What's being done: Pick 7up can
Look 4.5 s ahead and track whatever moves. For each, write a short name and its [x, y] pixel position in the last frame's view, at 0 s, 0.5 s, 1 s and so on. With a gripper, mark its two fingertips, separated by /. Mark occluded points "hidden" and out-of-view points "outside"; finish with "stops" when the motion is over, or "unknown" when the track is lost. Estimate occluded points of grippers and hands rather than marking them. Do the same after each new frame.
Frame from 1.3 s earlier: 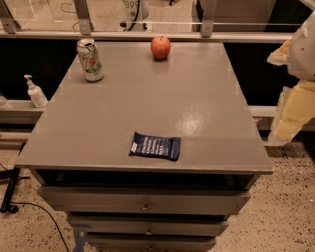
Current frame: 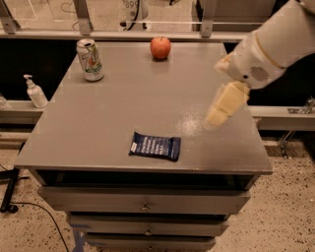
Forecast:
7up can: [90, 60] [90, 60] [90, 60] [90, 60] [90, 60] [90, 60] [90, 60] [90, 60] [89, 59] [88, 44]
robot gripper: [207, 127]/[216, 67] [150, 100]/[173, 54] [125, 83]/[156, 42] [117, 84]/[149, 44] [99, 84]/[130, 47] [90, 80]/[117, 47] [81, 76]/[103, 48] [76, 71]/[90, 50] [76, 65]/[85, 51] [74, 49]/[84, 36]

